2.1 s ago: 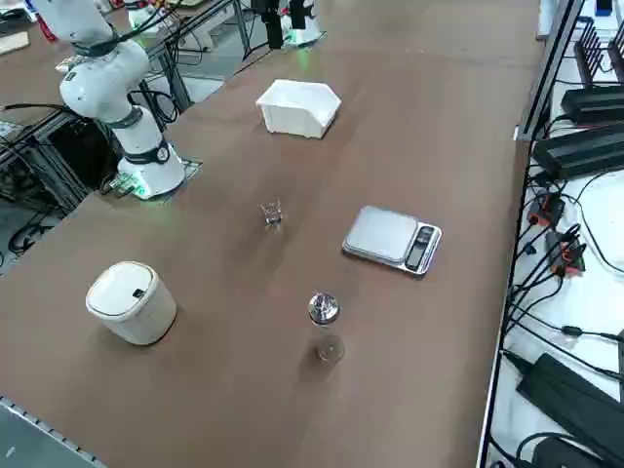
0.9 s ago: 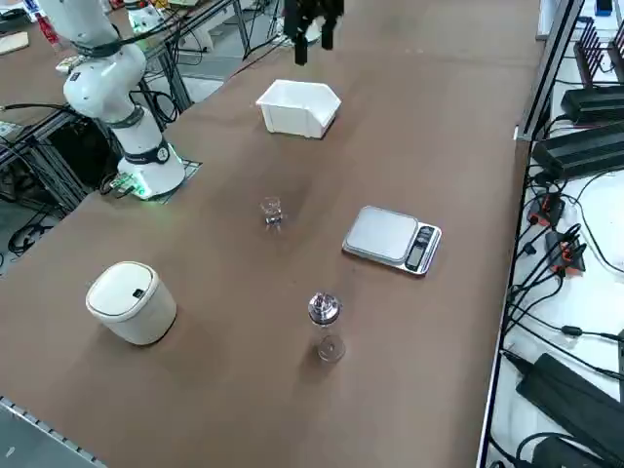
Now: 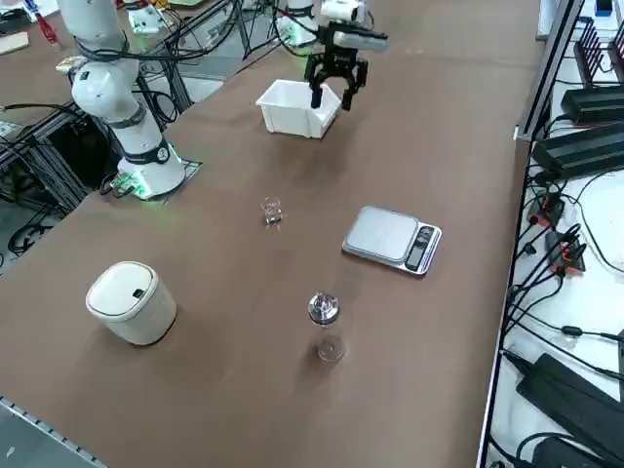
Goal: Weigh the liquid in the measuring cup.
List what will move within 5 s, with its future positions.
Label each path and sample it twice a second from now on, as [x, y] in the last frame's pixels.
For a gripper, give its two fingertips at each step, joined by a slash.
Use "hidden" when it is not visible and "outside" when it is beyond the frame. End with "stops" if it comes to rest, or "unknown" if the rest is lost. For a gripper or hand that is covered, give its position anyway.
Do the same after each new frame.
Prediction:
gripper: [315, 109]/[346, 112] [313, 129]/[345, 137] [309, 157]/[339, 167] [295, 176]/[322, 188] [282, 187]/[307, 198] [272, 197]/[297, 209] [266, 206]/[291, 219] [265, 208]/[289, 221] [260, 209]/[284, 222] [256, 212]/[277, 225] [259, 215]/[275, 224]

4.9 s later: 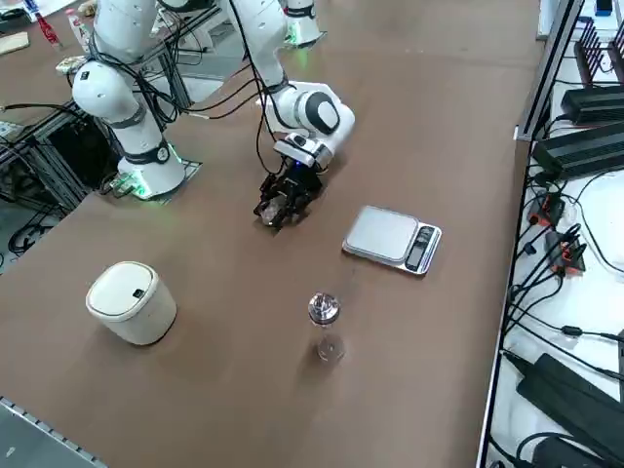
small clear measuring cup: [270, 213] [286, 203] [313, 202] [351, 208] [389, 214] [390, 217] stops
gripper: [258, 215]/[274, 225] [267, 210]/[283, 219] [307, 191]/[329, 196] [356, 195]/[381, 197] [379, 218]/[403, 218] [376, 224]/[408, 224] [370, 207]/[405, 209] [373, 155]/[405, 157] [367, 108]/[395, 110] [342, 84]/[367, 80] [308, 76]/[330, 60]

